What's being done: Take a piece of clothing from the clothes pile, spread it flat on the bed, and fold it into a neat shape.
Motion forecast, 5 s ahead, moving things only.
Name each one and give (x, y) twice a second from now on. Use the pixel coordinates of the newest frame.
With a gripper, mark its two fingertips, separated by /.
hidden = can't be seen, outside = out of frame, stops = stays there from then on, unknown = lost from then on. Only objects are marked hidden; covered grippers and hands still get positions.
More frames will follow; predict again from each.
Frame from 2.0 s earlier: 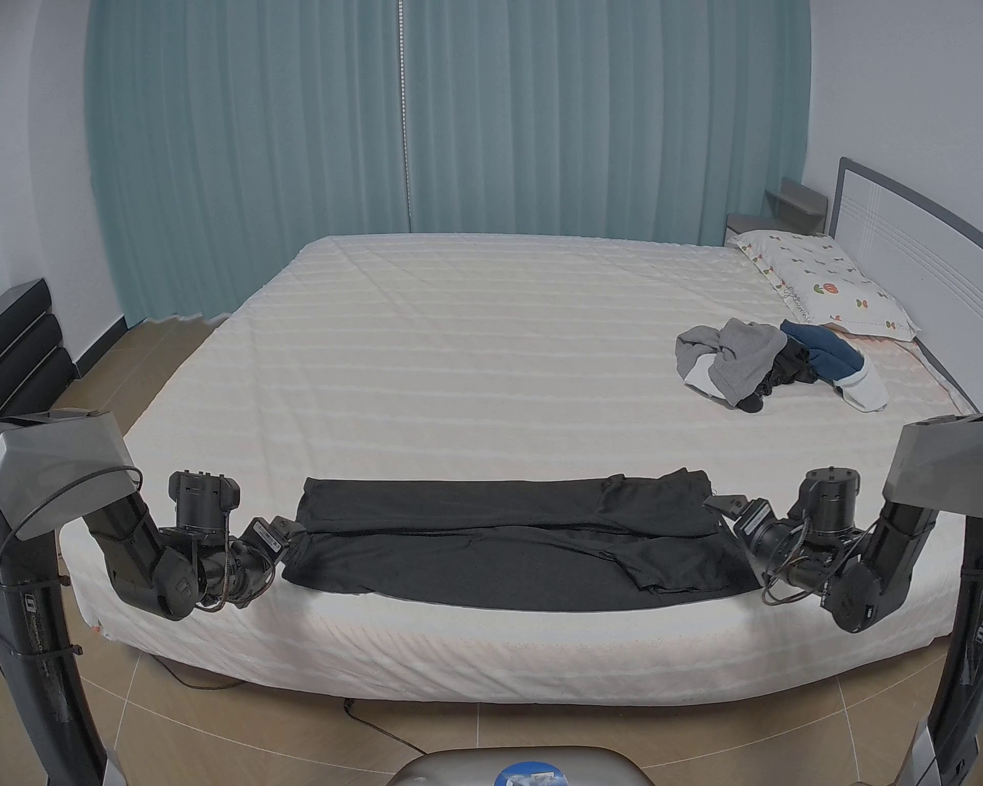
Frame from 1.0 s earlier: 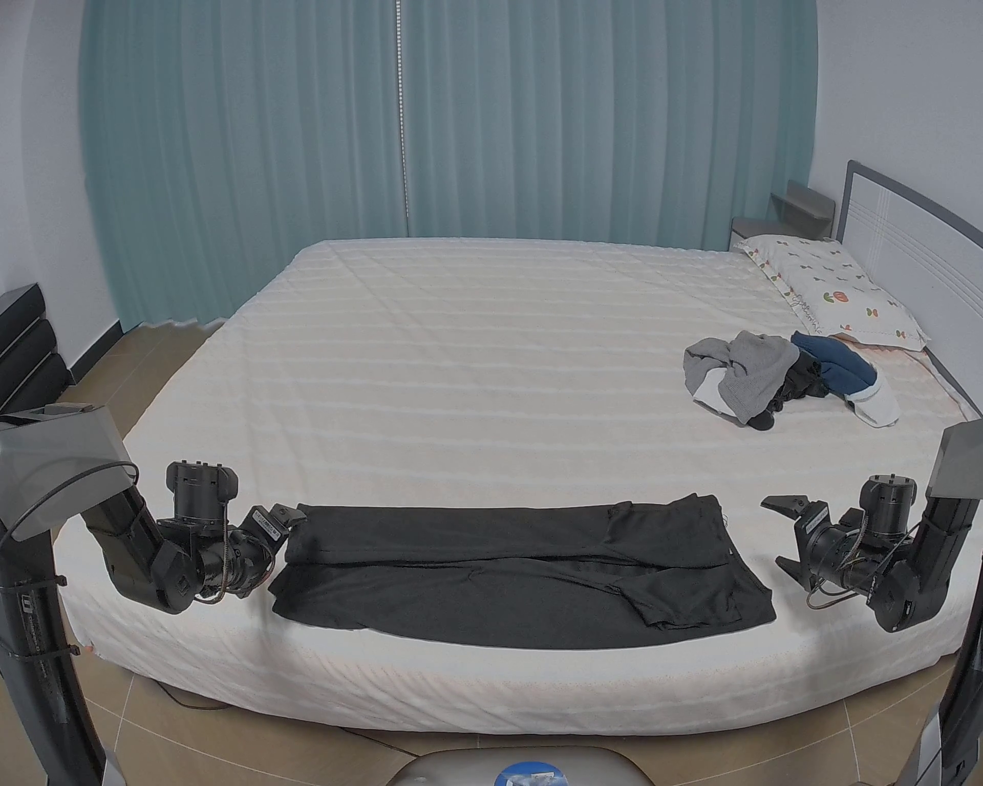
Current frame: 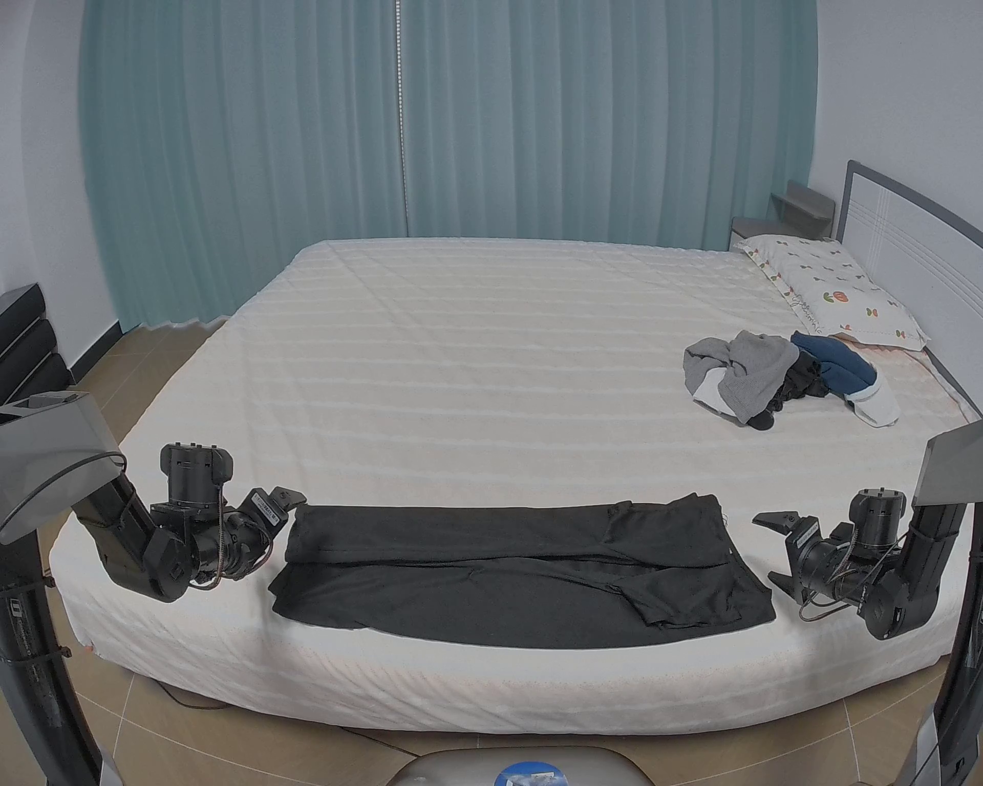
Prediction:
black trousers: (528, 574) (528, 574) (528, 574) (528, 574) (528, 574) (528, 574) (522, 575) (507, 575) (474, 576) (434, 578) (392, 580)
robot's left gripper: (262, 550)/(302, 501) (271, 544)/(321, 511) (286, 551)/(340, 530) (297, 566)/(354, 548) (313, 555)/(338, 548) (315, 552)/(318, 550) (317, 546)/(321, 545) (326, 536)/(330, 534) (343, 524)/(347, 522) (396, 528)/(401, 526) (426, 532)/(431, 530)

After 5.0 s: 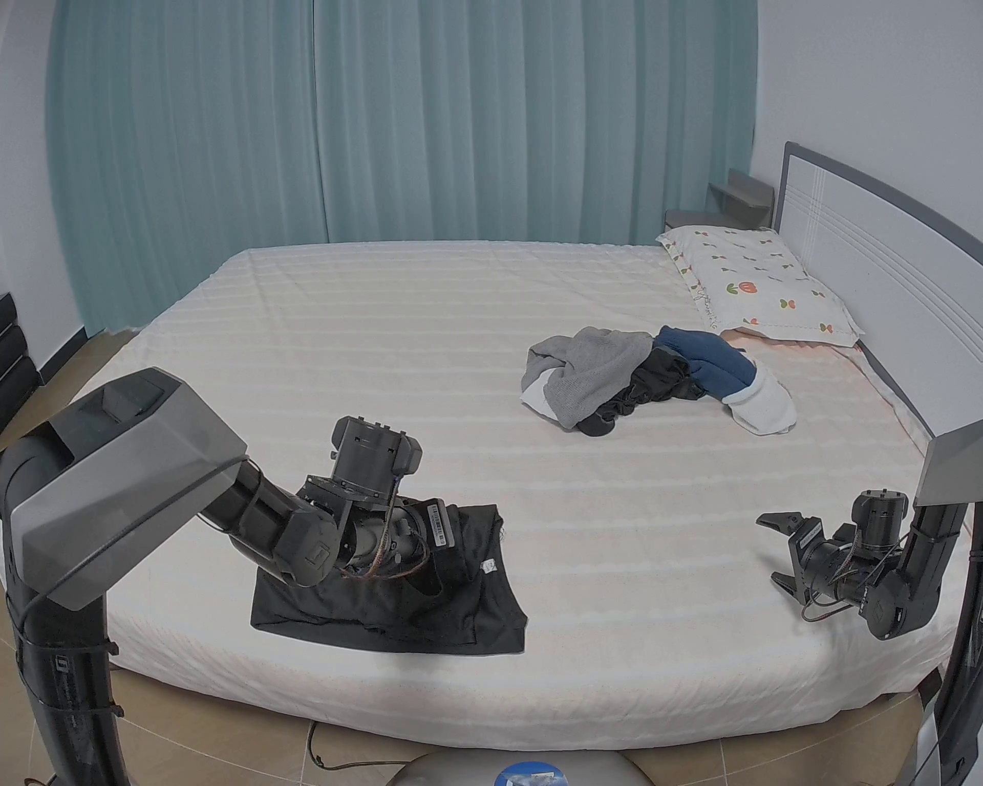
black trousers: (392, 580) (386, 588) (386, 588) (404, 588) (452, 588) (508, 590) (555, 593) (575, 595) (577, 596) (578, 598) (579, 604)
robot's left gripper: (426, 532)/(431, 530) (421, 544)/(463, 531) (398, 555)/(467, 528) (348, 551)/(404, 505) (317, 549)/(365, 498) (315, 556)/(362, 506) (321, 571)/(368, 523) (323, 576)/(370, 529) stops
robot's right gripper: (761, 514)/(774, 568) (761, 515)/(774, 569) (760, 515)/(774, 569) (760, 515)/(774, 569) (738, 511)/(755, 562) (665, 534)/(693, 575) (651, 548)/(687, 580) (648, 573)/(684, 596) (676, 602)/(678, 603) (706, 602)/(708, 603) (709, 616)/(714, 617)

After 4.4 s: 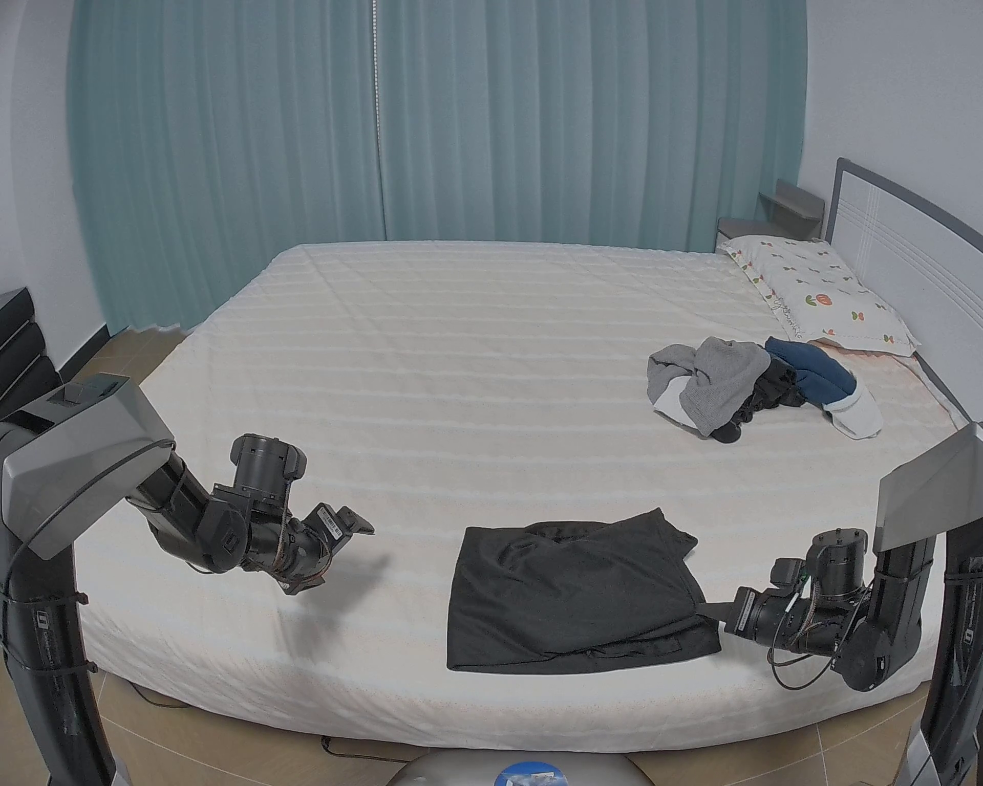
black trousers: (578, 597) (579, 603) (580, 608) (581, 614) (582, 623) (583, 627) (584, 624) (585, 623) (585, 621) (583, 603) (581, 576)
robot's right gripper: (702, 601)/(704, 601) (710, 615)/(712, 616) (688, 572)/(728, 587) (665, 530)/(702, 553) (651, 523)/(687, 544) (678, 531)/(680, 532) (701, 527)/(703, 528) (708, 528)/(710, 529) (695, 528)/(724, 555) (695, 559)/(725, 580) (682, 569)/(713, 588)

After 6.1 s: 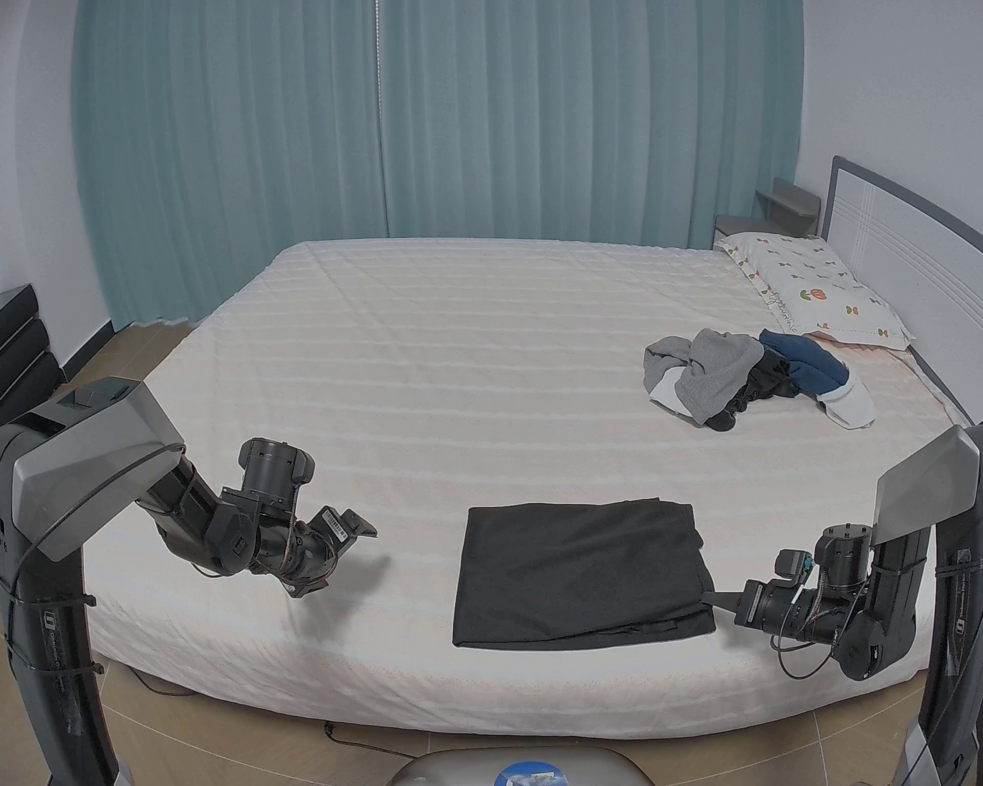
black trousers: (581, 576) (584, 576) (588, 576) (591, 596) (593, 609) (594, 611) (594, 611) (594, 611) (598, 602) (605, 588) (559, 589)
robot's left gripper: (327, 582)/(374, 534) (327, 581)/(374, 534) (327, 581)/(374, 533) (328, 577)/(374, 529) (327, 577)/(373, 529) (327, 578)/(373, 530) (327, 578)/(373, 530) (326, 580)/(373, 532) (332, 586)/(381, 539) (339, 587)/(386, 538) (349, 589)/(398, 541)
robot's right gripper: (706, 589)/(708, 590) (723, 604)/(725, 604) (708, 577)/(740, 590) (697, 512)/(729, 537) (676, 507)/(705, 532) (703, 521)/(705, 522) (709, 521)/(712, 524) (700, 506)/(728, 538) stops

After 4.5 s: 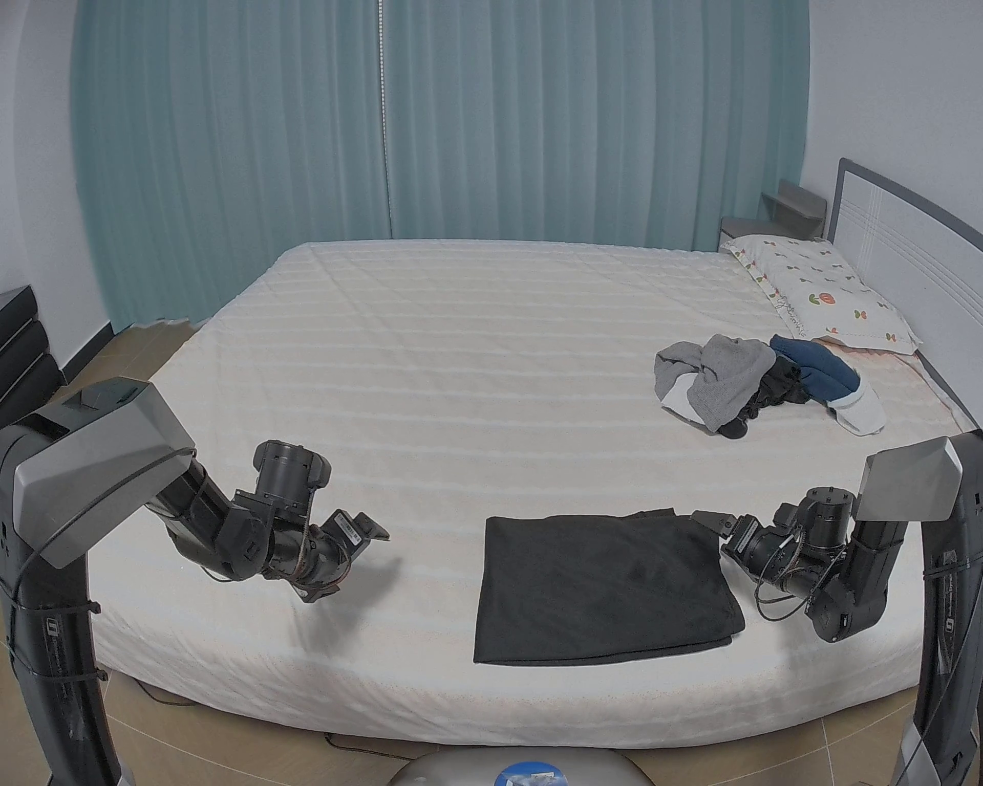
black trousers: (605, 588) (559, 589) (513, 589) (498, 597) (491, 600) stops
robot's left gripper: (339, 587)/(386, 538) (349, 589)/(398, 541) (359, 574)/(407, 524) (358, 537)/(409, 494) (361, 548)/(403, 516) (374, 538)/(377, 535) (371, 542)/(374, 540) (370, 543)/(373, 541) (370, 545)/(374, 543) (342, 558)/(389, 513) (336, 547)/(378, 496)
robot's right gripper: (700, 508)/(728, 540) (703, 505)/(731, 538) (683, 525)/(714, 556) (641, 568)/(678, 593) (623, 594)/(664, 615) (621, 603)/(663, 622) (602, 617)/(646, 632) (626, 633)/(629, 634) (630, 638)/(633, 639) (609, 588)/(655, 599) (597, 529)/(645, 549)

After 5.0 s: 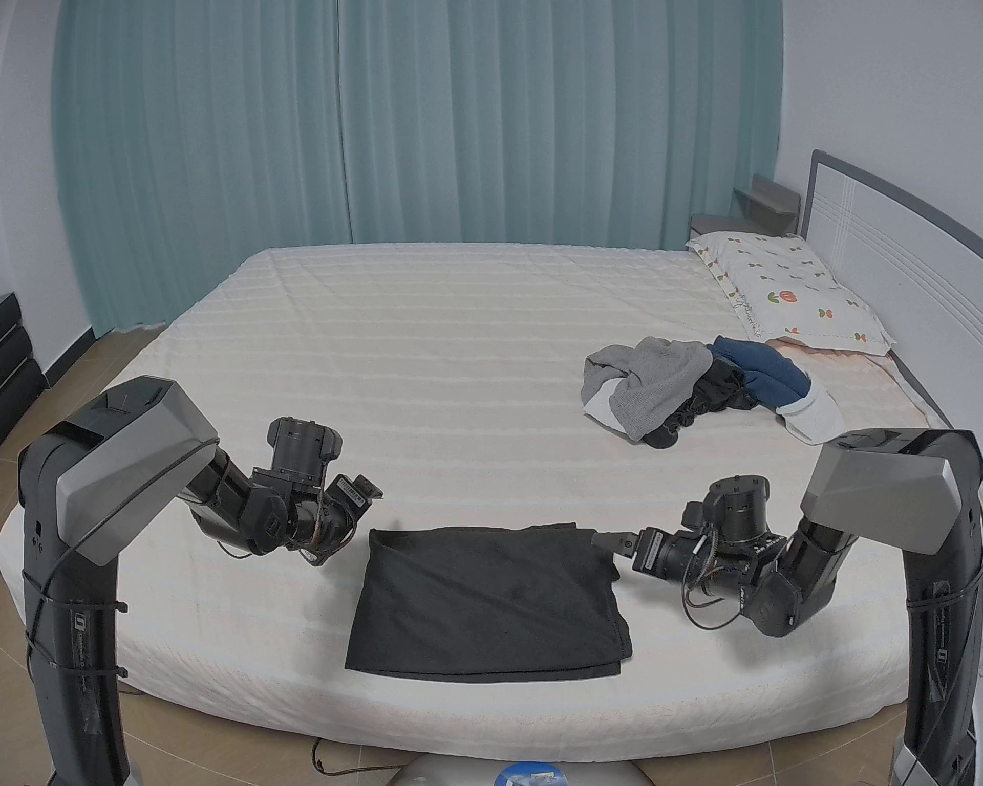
robot's left gripper: (336, 547)/(378, 496) (333, 546)/(374, 496) (333, 547)/(375, 496) (333, 547)/(375, 497) (333, 548)/(375, 498) (333, 548)/(375, 498) (333, 548)/(375, 498) (337, 563)/(385, 520) (353, 576)/(406, 546) (365, 591)/(422, 570) (380, 589)/(407, 579)
robot's right gripper: (597, 529)/(645, 549) (585, 508)/(628, 537) (605, 521)/(608, 523) (618, 513)/(620, 515) (624, 510)/(626, 511) (624, 512)/(627, 513) (608, 498)/(642, 524) (644, 498)/(684, 533) (696, 519)/(728, 554) (714, 540)/(742, 576) (713, 540)/(740, 577)

